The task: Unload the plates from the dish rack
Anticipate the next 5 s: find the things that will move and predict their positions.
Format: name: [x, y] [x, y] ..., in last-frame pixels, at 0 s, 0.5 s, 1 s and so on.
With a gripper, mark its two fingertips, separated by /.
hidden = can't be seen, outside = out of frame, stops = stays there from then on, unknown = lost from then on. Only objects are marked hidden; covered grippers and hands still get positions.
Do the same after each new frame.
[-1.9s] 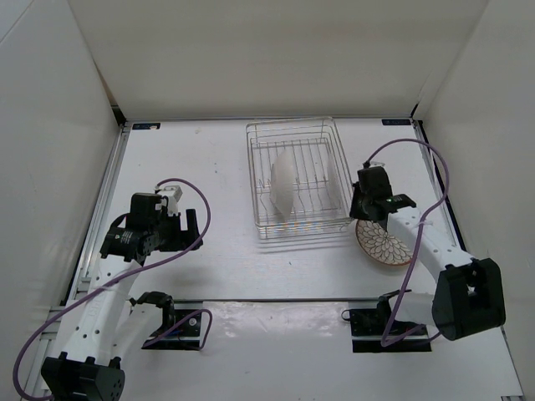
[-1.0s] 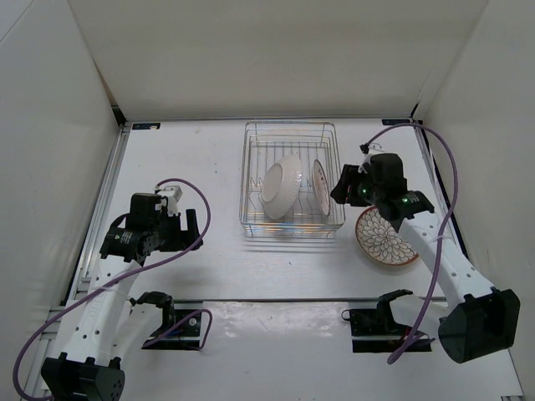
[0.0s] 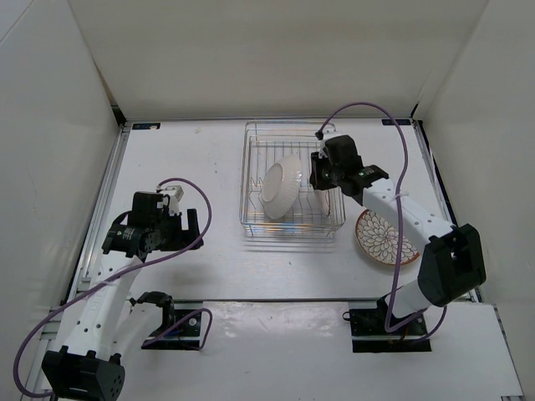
small plate with orange sunburst: [321, 187] [323, 181] [332, 159] [331, 213] [324, 247] [304, 252] [312, 250] [329, 252] [332, 250] [322, 252] [314, 265]
robot's right gripper: [311, 180]/[315, 179] [315, 169]/[315, 169] [325, 152]/[325, 152] [329, 218]/[329, 218] [323, 256]/[323, 256] [302, 251]/[302, 251] [314, 255]/[314, 255] [330, 263]/[330, 263] [320, 261]/[320, 261] [308, 265]/[308, 265] [295, 272]/[297, 271]

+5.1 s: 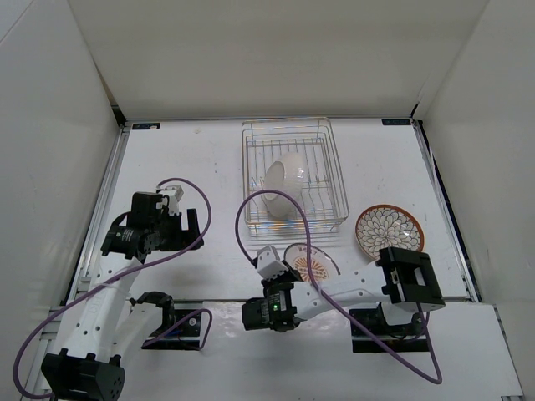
brown-rimmed petal-pattern plate: [283, 185] [283, 185] [283, 185] [283, 185] [283, 185] [283, 184] [278, 183] [273, 180] [269, 177] [268, 174] [270, 172]
robot's right gripper: [293, 274]/[297, 271] [285, 278]/[297, 270] [312, 253]/[332, 244] [313, 235]/[341, 223] [300, 202]/[326, 195] [280, 196]/[299, 194] [275, 186]/[285, 185] [274, 178]/[274, 178] [270, 172]/[270, 172] [268, 165]/[268, 165] [272, 162]/[272, 162]

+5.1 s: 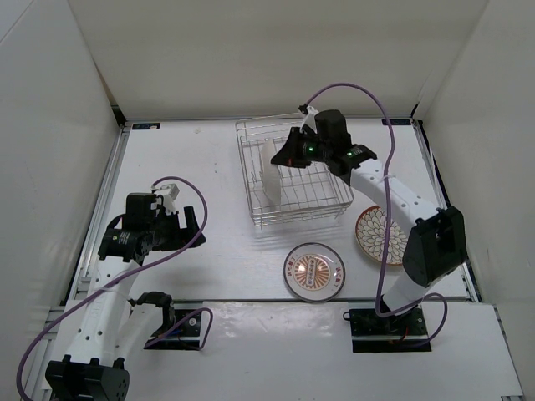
wire dish rack: [292, 170] [290, 172] [288, 169] [288, 171] [289, 171] [288, 170] [283, 167] stops
brown-rimmed petal-pattern plate: [271, 171] [271, 175] [270, 172] [273, 176] [273, 176] [275, 173] [271, 170] [270, 162] [256, 190] [222, 250] [218, 250]
robot's right gripper: [272, 160]/[272, 160] [275, 171]/[275, 171] [272, 158]/[272, 158] [274, 160]/[274, 160] [275, 159]/[275, 159] [275, 155]/[275, 155] [271, 161]/[271, 161] [267, 134]/[267, 134] [271, 118]/[271, 118] [284, 145]/[284, 145] [286, 179]/[287, 179]

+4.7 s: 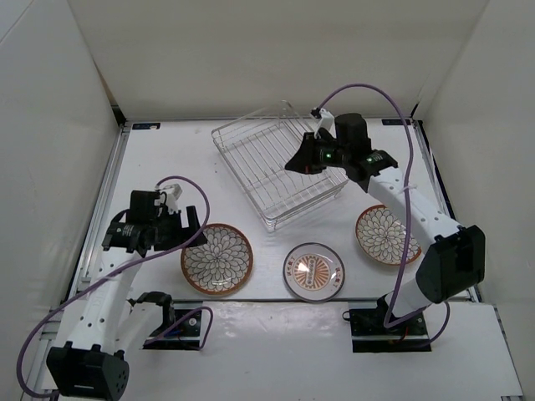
brown-rimmed petal-pattern plate: [217, 259] [219, 245] [221, 247] [228, 245] [239, 242] [226, 239] [219, 231] [232, 217] [248, 210] [262, 216] [286, 224]
robot's left gripper: [180, 243]/[205, 240] [187, 256]/[213, 252] [193, 275]/[219, 267] [200, 261]/[222, 251] [214, 254]/[218, 252] [203, 247]/[205, 246] [187, 237]/[189, 236] [201, 220]/[203, 219] [217, 213]/[218, 212] [230, 218]/[232, 218] [245, 225]/[254, 224]
robot's right gripper: [285, 166]/[285, 166] [288, 189]/[289, 188] [293, 220]/[293, 219] [308, 230]/[310, 228] [322, 238]/[328, 233] [325, 240]/[332, 235] [316, 242]/[324, 236] [307, 243]/[313, 233] [302, 237]/[309, 230] [290, 221]/[299, 219] [300, 217]/[300, 217]

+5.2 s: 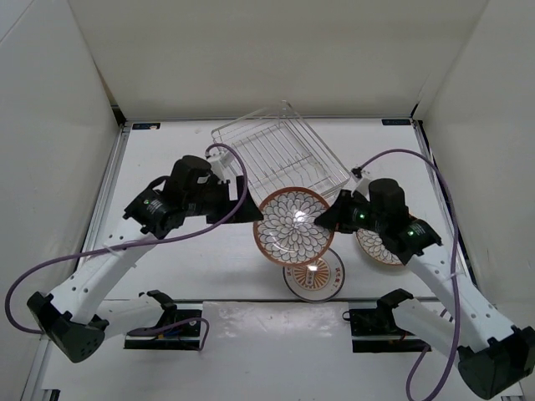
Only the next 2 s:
brown-rimmed petal-pattern plate: [294, 226] [349, 214] [382, 209] [384, 223] [387, 233]
robot's left gripper: [238, 218]/[262, 216] [190, 219]/[220, 225] [167, 237]/[198, 245] [164, 238]/[195, 246] [168, 242]/[198, 249]
robot's right gripper: [316, 220]/[317, 220] [372, 216]/[373, 217] [401, 226]/[401, 227] [401, 244]/[401, 245] [404, 230]/[414, 255]

